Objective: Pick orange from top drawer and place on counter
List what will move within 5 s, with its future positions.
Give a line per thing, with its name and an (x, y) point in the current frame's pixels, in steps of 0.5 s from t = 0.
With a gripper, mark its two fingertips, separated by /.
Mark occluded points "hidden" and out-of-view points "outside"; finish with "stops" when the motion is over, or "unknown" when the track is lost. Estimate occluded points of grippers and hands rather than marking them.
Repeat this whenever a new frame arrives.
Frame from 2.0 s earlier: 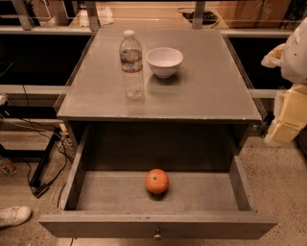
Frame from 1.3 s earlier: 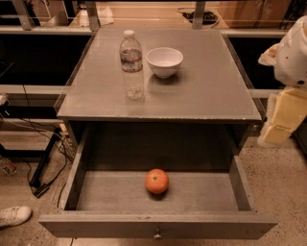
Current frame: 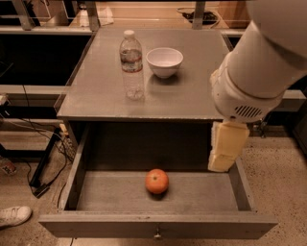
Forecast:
robot gripper: (217, 170)/(220, 90) (196, 182)/(198, 107) (179, 188)/(180, 121) (167, 191)/(168, 131) (163, 195)/(165, 139) (165, 200)/(166, 147) (166, 201)/(167, 150) (162, 201)/(163, 152) (162, 200)/(163, 153) (164, 201)/(164, 155) (161, 200)/(162, 156)

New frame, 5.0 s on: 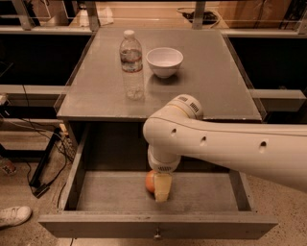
orange: (157, 181) (157, 181) (157, 181) (157, 181) (157, 181) (157, 181) (157, 181) (157, 181) (157, 181) (160, 179) (169, 174)
robot gripper: (161, 200)/(162, 156) (156, 202)/(159, 158) (152, 205)/(155, 161) (150, 206)/(154, 163) (151, 205)/(154, 163) (152, 207)/(156, 165) (152, 205)/(157, 168) (151, 197)/(159, 174) (151, 197)/(159, 175) (154, 194)/(162, 173) (161, 188)/(172, 168)

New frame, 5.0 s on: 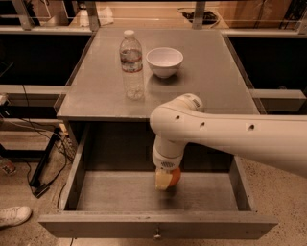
orange: (169, 174) (180, 166) (187, 159) (192, 152) (198, 146) (202, 131) (206, 111) (208, 94) (207, 79) (203, 73) (205, 78)
robot gripper: (161, 188)/(172, 168) (171, 179)/(183, 160) (177, 173)/(190, 153) (181, 167)/(195, 147) (185, 161)/(201, 141) (189, 146)/(205, 126) (193, 127)/(209, 107) (195, 109)/(211, 89) (195, 94)/(209, 74) (193, 87)/(206, 69) (196, 92)/(208, 74)

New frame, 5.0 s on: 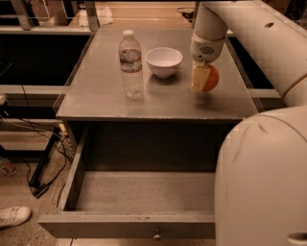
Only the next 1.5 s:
orange: (205, 78) (217, 86) (221, 89) (221, 89)
robot gripper: (196, 92)/(208, 74) (207, 99)/(219, 82) (211, 102)/(223, 85) (211, 102)/(223, 85)

